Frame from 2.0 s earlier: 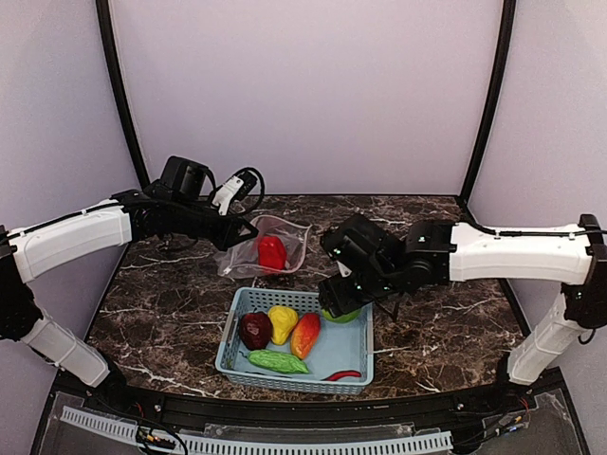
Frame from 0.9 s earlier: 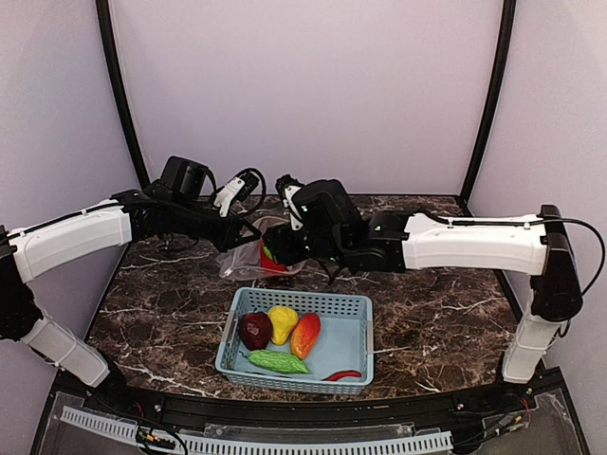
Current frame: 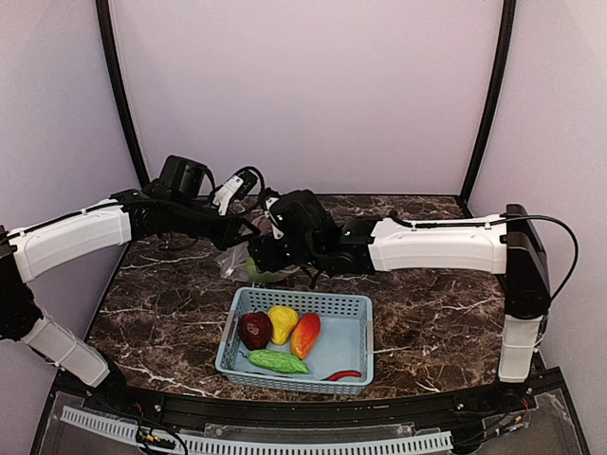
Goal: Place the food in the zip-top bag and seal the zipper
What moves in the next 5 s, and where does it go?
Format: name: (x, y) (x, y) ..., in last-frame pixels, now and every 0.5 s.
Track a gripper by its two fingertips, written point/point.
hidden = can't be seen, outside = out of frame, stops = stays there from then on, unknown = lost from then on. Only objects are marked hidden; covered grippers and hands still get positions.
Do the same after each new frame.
red-orange mango: (304, 335) (304, 335) (304, 335) (304, 335) (304, 336) (308, 335) (318, 336) (323, 337) (324, 336) (317, 312) (296, 249)
robot's left gripper: (259, 233)/(259, 234) (256, 231)/(257, 231) (249, 225)/(250, 225) stops
robot's right gripper: (250, 249)/(283, 237) (249, 248)/(283, 233) (279, 261)/(318, 244) (303, 309)/(340, 304) (294, 327)/(328, 321) (299, 334)/(330, 327) (312, 337)/(342, 329) (310, 337)/(337, 330) (313, 336)/(334, 331) (315, 321)/(336, 317) (284, 247)/(305, 241)

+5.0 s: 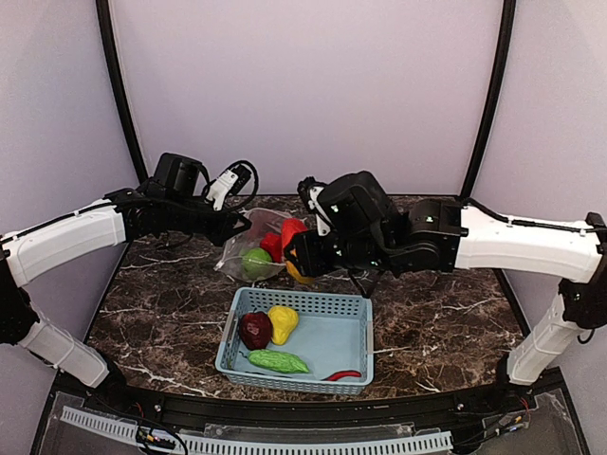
red-orange mango: (297, 250) (277, 227) (268, 235) (270, 246) (267, 261) (266, 263) stops
robot's right gripper: (287, 250)/(308, 245) (268, 231)/(286, 221) (261, 241)/(278, 230) (263, 250)/(283, 238) (262, 253)/(286, 238) (262, 240)/(292, 225) (302, 262)/(336, 252) (290, 303)/(323, 301) (273, 315)/(304, 317) (266, 313)/(297, 314) (272, 319)/(302, 319)

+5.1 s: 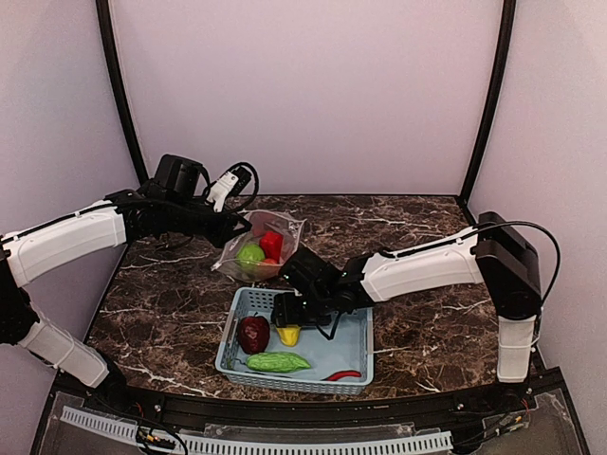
yellow pear: (288, 325) (288, 325) (293, 294) (284, 257) (273, 231) (272, 249) (263, 265) (262, 266) (261, 266) (259, 267) (254, 268)
robot's right gripper: (273, 318)/(301, 319) (274, 318)/(300, 318) (280, 298)/(306, 289) (267, 230)/(294, 221) (260, 232)/(286, 222) (259, 240)/(290, 229) (259, 240)/(291, 229) (282, 224)/(318, 216) (276, 299)/(312, 291) (251, 325)/(284, 318) (240, 330)/(270, 322)

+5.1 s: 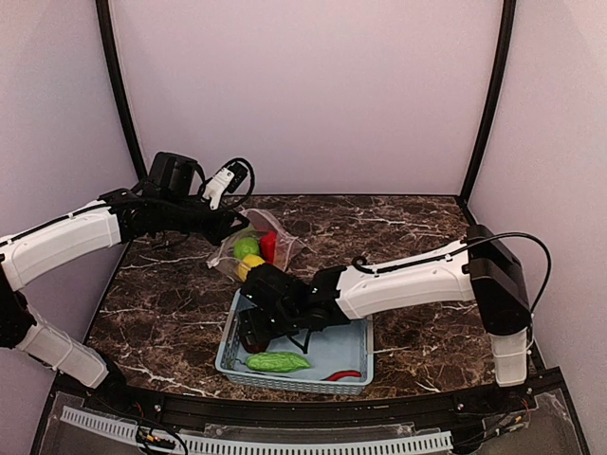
dark red apple: (254, 335) (261, 333) (267, 332) (279, 305) (271, 271) (265, 245) (267, 250) (265, 257) (266, 259) stops
robot's right gripper: (243, 330)/(273, 322) (242, 329)/(268, 322) (245, 331)/(270, 322) (269, 295)/(297, 285) (259, 244)/(286, 233) (255, 240)/(279, 229) (260, 242)/(289, 229) (259, 242)/(290, 228) (266, 245)/(298, 229) (282, 343)/(300, 320) (289, 362)/(304, 340)

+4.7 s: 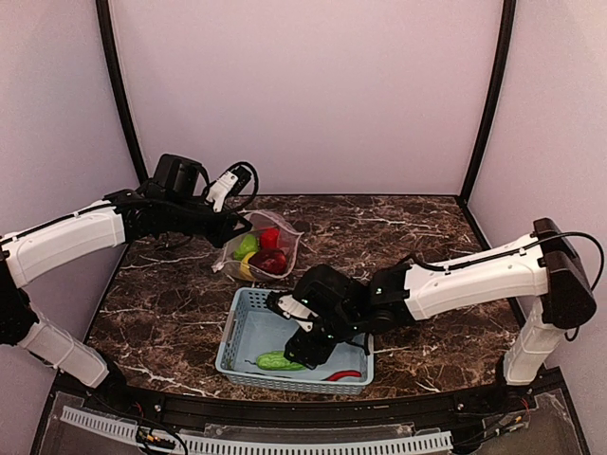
yellow pear: (254, 265) (254, 265) (254, 265) (254, 265) (254, 265) (253, 266) (251, 268) (248, 266) (244, 266) stops
green bitter gourd: (287, 359) (287, 359) (285, 357) (285, 354) (297, 307) (289, 261) (268, 250) (264, 246) stops
robot's right gripper: (287, 357)/(303, 335) (289, 366)/(303, 345) (293, 367)/(303, 354) (294, 362)/(303, 350) (309, 317)/(321, 307) (299, 273)/(313, 265) (278, 261)/(291, 253) (272, 258)/(292, 246) (270, 260)/(294, 245) (289, 263)/(313, 246) (323, 355)/(336, 336)

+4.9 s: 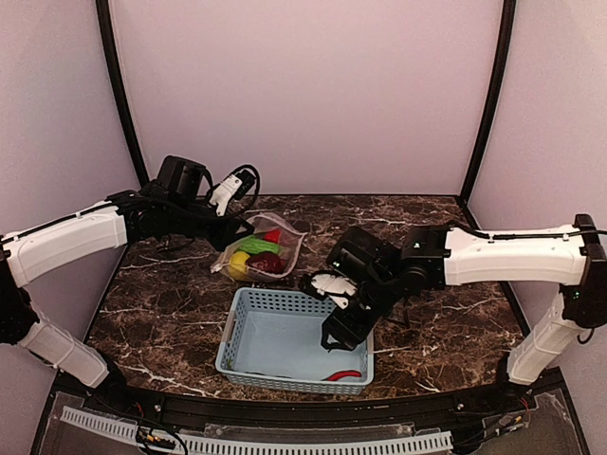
long red chili pepper: (300, 377) (300, 377) (299, 381) (295, 390) (294, 391) (299, 375) (309, 355) (321, 335) (316, 300) (306, 264) (314, 300)
light blue plastic basket: (297, 340) (297, 341) (299, 345) (302, 354) stops
robot's left gripper: (252, 229)/(253, 230) (253, 232)/(254, 232) (253, 232)/(254, 233) (254, 232)/(254, 233) (255, 233)/(255, 234) stops
robot's right gripper: (324, 346)/(338, 328) (321, 381)/(331, 362) (316, 391)/(323, 371) (300, 401)/(309, 375) (295, 403)/(305, 376) (298, 384)/(310, 361) (308, 367)/(311, 362) (311, 343)/(314, 339) (303, 286)/(307, 283) (299, 257)/(302, 255) (315, 309)/(319, 307)

